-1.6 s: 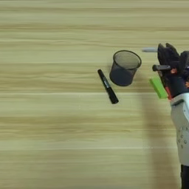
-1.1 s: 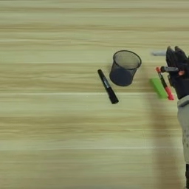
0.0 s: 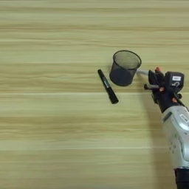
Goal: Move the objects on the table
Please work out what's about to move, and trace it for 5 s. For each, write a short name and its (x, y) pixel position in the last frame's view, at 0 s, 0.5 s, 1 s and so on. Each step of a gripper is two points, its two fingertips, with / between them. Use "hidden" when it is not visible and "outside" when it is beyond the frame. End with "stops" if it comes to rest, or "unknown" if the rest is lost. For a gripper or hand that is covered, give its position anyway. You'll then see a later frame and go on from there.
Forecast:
white marker with black cap: (149, 74) (145, 80) (141, 86) (141, 87) (141, 88) stops
green rectangular block: hidden hidden (159, 88) (159, 88) (159, 88) (159, 88) (158, 88) (156, 87) (155, 84) (154, 82) (152, 82)
black robot gripper: (150, 70)/(156, 70) (146, 81)/(151, 81) (143, 89)/(149, 88) (146, 86)/(157, 86) (149, 84)/(166, 83) (162, 83)/(185, 81) (164, 88)/(188, 85) (165, 89)/(188, 85) (160, 87)/(188, 83) (155, 87)/(187, 82) (152, 87)/(184, 82)

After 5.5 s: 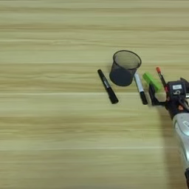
white marker with black cap: (141, 89) (144, 88) (147, 86) (146, 86) (145, 85) (144, 84) (144, 82) (144, 83) (143, 84) (143, 86) (142, 87)
green rectangular block: (152, 82) (152, 82) (152, 82) (152, 82) (151, 82) (150, 81) (150, 80) (149, 81) (159, 81) (176, 80) (188, 82)
black robot gripper: (151, 83)/(181, 78) (142, 83)/(171, 77) (138, 83)/(166, 79) (134, 83)/(161, 81) (137, 83)/(158, 81) (142, 82)/(154, 81) (146, 80)/(153, 79) (146, 80)/(153, 79) (156, 80)/(162, 79) (174, 80)/(177, 79) (187, 82)/(188, 81)

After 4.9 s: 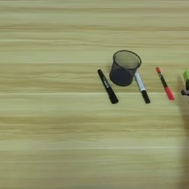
green rectangular block: (188, 80) (187, 86) (183, 87) (184, 87) (184, 87) (184, 87) hidden (184, 87) stops
black robot gripper: (187, 80)/(188, 79) (184, 85)/(188, 85) (180, 85)/(187, 85) (179, 87)/(188, 86) (175, 83)/(188, 82) (168, 72)/(188, 71) (150, 73)/(182, 73) (145, 78)/(175, 78) (146, 81)/(175, 80) (149, 82)/(178, 81) (150, 83)/(178, 81)

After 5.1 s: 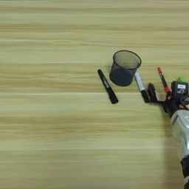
red and black marker: (165, 84) (165, 84) (163, 84) (160, 82) (159, 79) (157, 73) (154, 61) (125, 58) (96, 70) (93, 86) (94, 87)
black robot gripper: (150, 83)/(178, 81) (152, 82)/(172, 82) (155, 83)/(167, 84) (156, 82)/(164, 82) (156, 79)/(163, 79) (156, 74)/(161, 73) (152, 61)/(158, 60) (124, 60)/(130, 59) (96, 72)/(101, 70) (92, 88)/(97, 85) (92, 89)/(98, 87)

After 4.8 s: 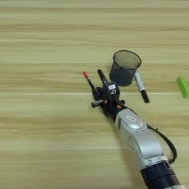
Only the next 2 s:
black robot gripper: (92, 89)/(97, 87) (91, 89)/(100, 86) (85, 71)/(102, 64) (111, 50)/(140, 46) (140, 45)/(173, 47)

